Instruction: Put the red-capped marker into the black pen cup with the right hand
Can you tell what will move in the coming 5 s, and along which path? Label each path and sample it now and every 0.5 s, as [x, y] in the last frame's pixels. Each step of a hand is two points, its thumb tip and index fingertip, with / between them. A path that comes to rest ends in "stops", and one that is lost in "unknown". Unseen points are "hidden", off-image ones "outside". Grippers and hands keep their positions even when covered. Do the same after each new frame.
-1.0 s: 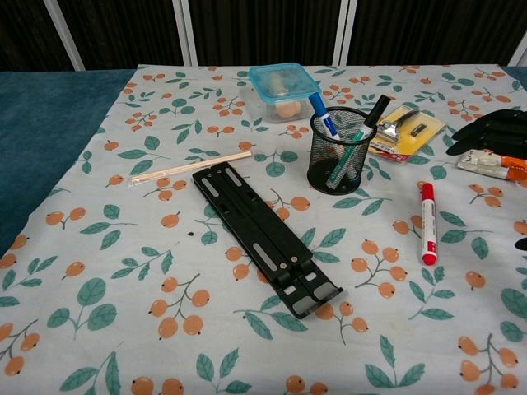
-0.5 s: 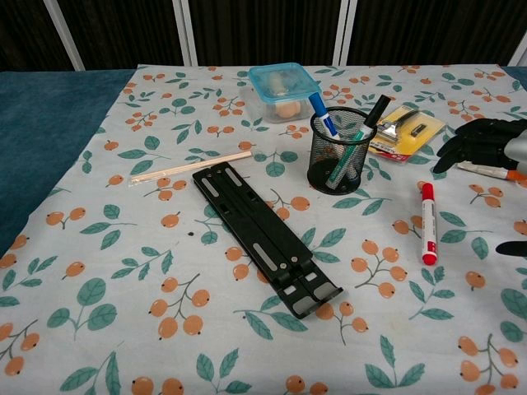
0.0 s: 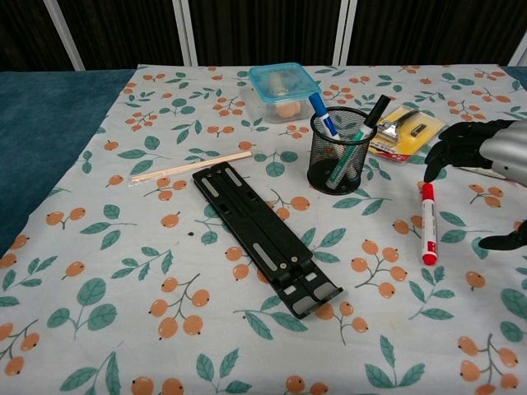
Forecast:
red-capped white marker: [429, 223] [429, 223] [429, 223] [430, 225] [445, 226] [443, 225] [427, 173] [403, 71] [340, 56] [329, 66] [352, 80]
right robot hand: [480, 244]/[427, 180] [461, 244]/[429, 207] [441, 249]/[413, 216] [436, 244]/[422, 225] [433, 244]/[430, 230] [431, 240]/[432, 225] [414, 181]/[420, 165] [385, 62]/[402, 48] [322, 48]/[341, 33] [313, 61]/[331, 44] [339, 74]/[357, 57]

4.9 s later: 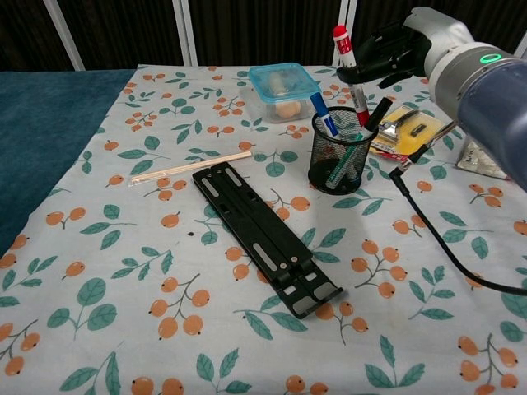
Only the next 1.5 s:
red-capped white marker: [352, 79] [352, 83] [352, 116] [338, 127]
right robot hand: [338, 73]/[356, 57] [342, 76]/[360, 59] [349, 80]/[359, 58] [355, 81]/[377, 37]

